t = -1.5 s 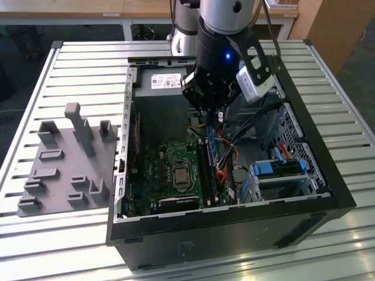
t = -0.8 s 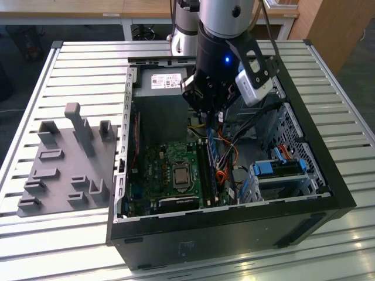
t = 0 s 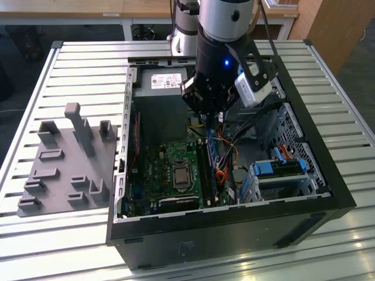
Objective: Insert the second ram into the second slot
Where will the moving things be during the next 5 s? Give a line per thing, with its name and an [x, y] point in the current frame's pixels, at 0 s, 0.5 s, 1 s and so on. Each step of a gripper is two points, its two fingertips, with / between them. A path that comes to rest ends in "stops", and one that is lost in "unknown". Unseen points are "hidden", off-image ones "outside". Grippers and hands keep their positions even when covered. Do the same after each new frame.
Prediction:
blue RAM stick: [212, 146] [211, 147] [211, 148] [211, 150] [211, 151] [211, 152] [211, 153] [210, 154] [210, 155] stops
gripper: [207, 142]/[205, 142] [206, 142]/[205, 142] [206, 143]/[205, 143] [206, 144]/[205, 144] [206, 145]/[204, 145] [206, 146]/[204, 146] [206, 147]/[204, 147] [205, 148]/[204, 148] stops

